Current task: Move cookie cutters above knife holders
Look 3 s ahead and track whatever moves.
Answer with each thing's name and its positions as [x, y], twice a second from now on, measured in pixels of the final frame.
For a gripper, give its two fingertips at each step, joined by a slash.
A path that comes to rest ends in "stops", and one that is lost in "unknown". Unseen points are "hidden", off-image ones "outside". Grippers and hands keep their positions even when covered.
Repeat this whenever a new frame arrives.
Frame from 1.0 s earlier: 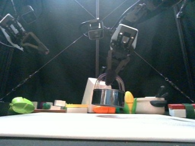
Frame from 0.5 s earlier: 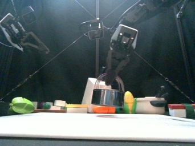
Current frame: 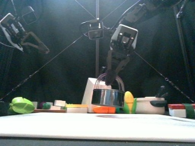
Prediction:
metal cookie cutters: [108, 93] [110, 70] [118, 54] [120, 67] [116, 87] [115, 98] hidden
right gripper: [108, 85]/[109, 84] [110, 64]/[111, 65] [117, 49]/[119, 50] [119, 65]/[121, 65] [114, 87]/[117, 87] [114, 97]/[116, 97] [110, 101]/[120, 102]

